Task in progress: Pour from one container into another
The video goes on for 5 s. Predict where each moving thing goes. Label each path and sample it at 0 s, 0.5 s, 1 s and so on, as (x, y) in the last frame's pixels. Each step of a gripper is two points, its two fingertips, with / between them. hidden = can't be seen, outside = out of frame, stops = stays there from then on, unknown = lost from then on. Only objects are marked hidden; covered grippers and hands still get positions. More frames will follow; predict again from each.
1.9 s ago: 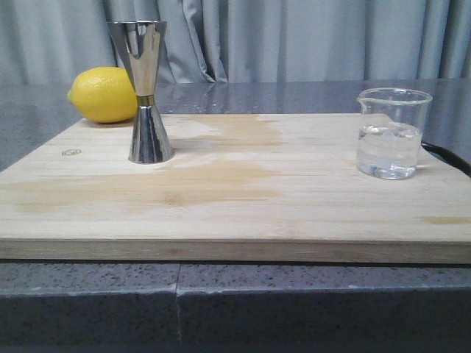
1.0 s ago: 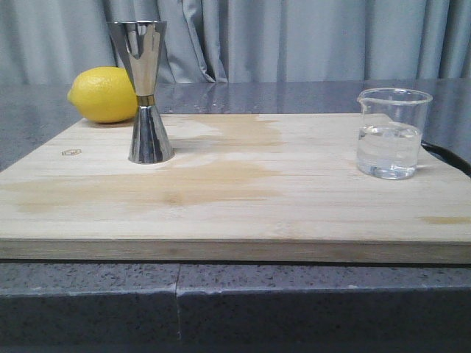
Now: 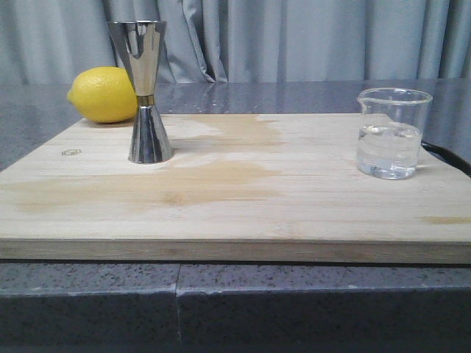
robot's left gripper: outside outside outside outside outside (86, 25)/(139, 33) (153, 83)/(202, 90) (140, 68)/(180, 70) (152, 85)/(188, 90) (148, 84)/(179, 91) (149, 80)/(178, 85)

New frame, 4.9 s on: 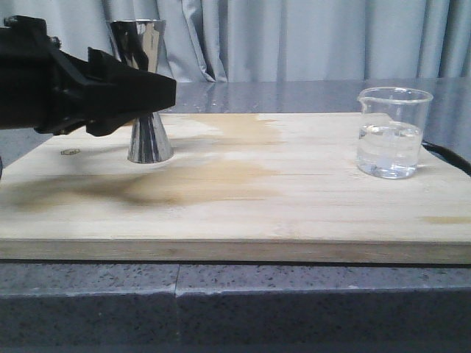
steel double-cone jigger: (144, 91) (150, 91) (156, 93) (158, 90) (188, 49) (191, 50) stops
small clear glass beaker: (392, 133) (392, 133) (392, 133) (392, 133) (392, 133) (392, 133) (392, 133) (392, 133) (392, 133) (395, 131) (394, 123)
robot's left gripper: (149, 80)/(178, 85) (167, 105)/(186, 112) (174, 98)/(187, 101) (177, 93)/(185, 95) (205, 44)/(213, 45) (209, 44)/(216, 45) (209, 45)/(217, 46) stops
robot's right gripper: outside outside outside outside outside (445, 112)/outside (367, 114)/(424, 98) (347, 127)/(403, 110) (348, 134)/(396, 119) (354, 132)/(390, 121) (355, 125)/(389, 115)

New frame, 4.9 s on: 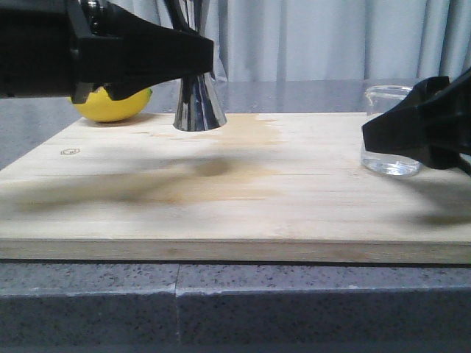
steel double-cone jigger: (193, 53) (194, 54) (195, 57) (197, 61) (202, 73) (208, 71) (208, 69) (208, 67) (207, 62) (204, 56) (199, 52)
small clear glass beaker: (396, 130) (385, 94) (348, 27) hidden hidden hidden hidden hidden hidden hidden hidden
robot's left gripper: (211, 48)/(218, 48) (212, 50)/(219, 51) (213, 52)/(220, 53) (216, 59)/(223, 60) (223, 74)/(228, 75) (228, 70)/(234, 71) (229, 71)/(234, 72) (228, 70)/(234, 71) (232, 48)/(238, 49) (229, 53)/(235, 54) (215, 52)/(220, 53)
robot's right gripper: (355, 130)/(390, 120) (345, 88)/(380, 80) outside outside outside outside outside outside outside outside outside

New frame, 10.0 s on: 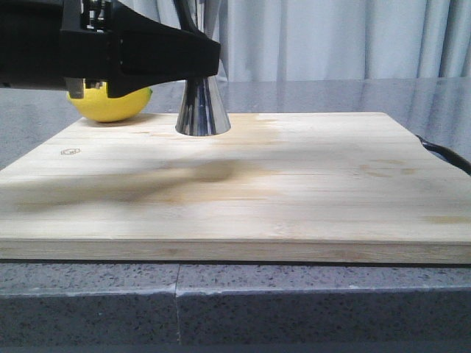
small clear glass beaker: hidden hidden hidden hidden hidden hidden hidden hidden (328, 84) (324, 93) (320, 101)
robot's right gripper: outside outside outside outside outside outside outside (313, 51)/(338, 41) (296, 109)/(317, 100) (291, 113)/(311, 103) (286, 117)/(312, 105)

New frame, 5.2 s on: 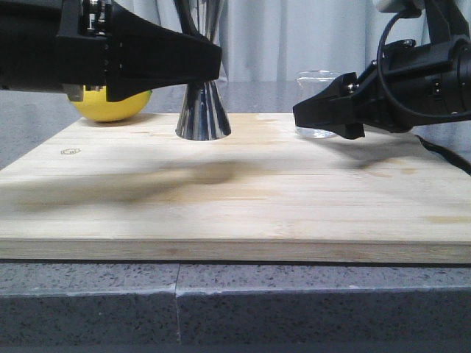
steel double-cone jigger: (200, 57) (200, 57) (200, 57) (179, 53) (157, 49) (165, 78) (169, 88) (170, 89) (174, 89) stops
robot's left gripper: (219, 54)/(224, 56) (219, 54)/(224, 56) (219, 54)/(224, 56) (202, 53)/(207, 54) (171, 45)/(176, 46) (184, 81)/(189, 82) (185, 93)/(190, 95) (191, 98)/(195, 100) (192, 102)/(199, 106) (190, 109)/(203, 117) (175, 95)/(188, 105)
robot's right gripper: (285, 115)/(311, 102) (283, 93)/(314, 80) (285, 21)/(322, 9) outside outside stops

